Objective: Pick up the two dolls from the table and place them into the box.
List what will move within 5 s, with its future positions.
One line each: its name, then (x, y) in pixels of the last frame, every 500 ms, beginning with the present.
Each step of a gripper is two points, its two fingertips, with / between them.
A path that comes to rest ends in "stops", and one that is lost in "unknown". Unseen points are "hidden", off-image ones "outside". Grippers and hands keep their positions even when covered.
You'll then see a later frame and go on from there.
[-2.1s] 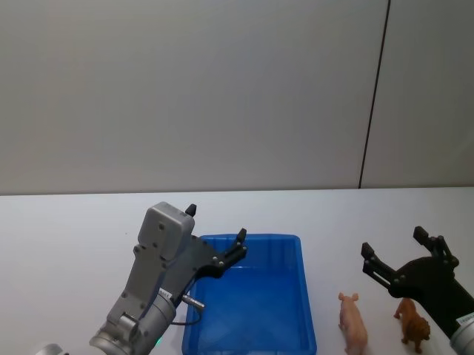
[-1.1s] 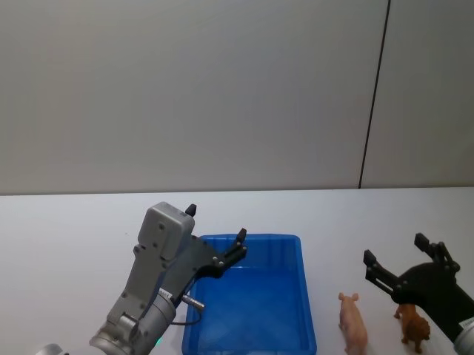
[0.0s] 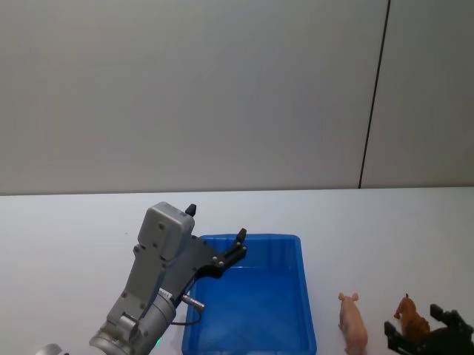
brown toy lion: (413, 324) (411, 321) (411, 308) (399, 270) (351, 253) (283, 299) (269, 314) (268, 320) (267, 326) stops
robot's right gripper: (387, 328)/(430, 311) (385, 335)/(417, 323) (402, 312)/(421, 305) (392, 273)/(411, 265) (342, 248)/(360, 238) (273, 258)/(291, 246) (244, 275)/(276, 248) (271, 280)/(306, 251) (306, 299)/(343, 272) (326, 320)/(364, 295) (334, 337)/(372, 314)

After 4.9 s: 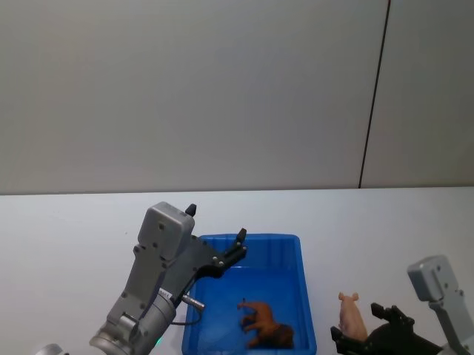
pink toy pig: (353, 324) (353, 323) (350, 315) (346, 283) (308, 245) (265, 277) (249, 281) stops
robot's left gripper: (192, 206)/(240, 230) (192, 206)/(240, 230) (192, 206)/(240, 230) (192, 206)/(240, 230) (192, 206)/(240, 230) (192, 206)/(240, 230) (192, 206)/(240, 230) (192, 206)/(240, 230) (172, 215)/(221, 237) (119, 261)/(170, 275) (90, 311)/(143, 321)
robot's right gripper: (334, 333)/(371, 310) (335, 343)/(367, 326) (343, 333)/(360, 324) (341, 298)/(357, 290) (303, 262)/(318, 252) (258, 265)/(280, 249) (259, 276)/(295, 248) (295, 289)/(330, 261) (310, 293)/(345, 265) (315, 294)/(349, 266) (316, 295)/(351, 267)

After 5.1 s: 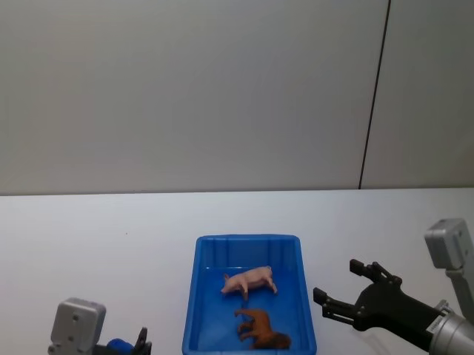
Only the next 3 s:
blue toy: (118, 352) (118, 352) (117, 351) (121, 320) (159, 276) (211, 291) (225, 323)
robot's left gripper: (88, 320)/(141, 330) (90, 342)/(139, 351) (102, 346)/(131, 351) (107, 312)/(130, 317) (151, 258)/(168, 264) (208, 225)/(243, 243) (252, 208)/(297, 237)

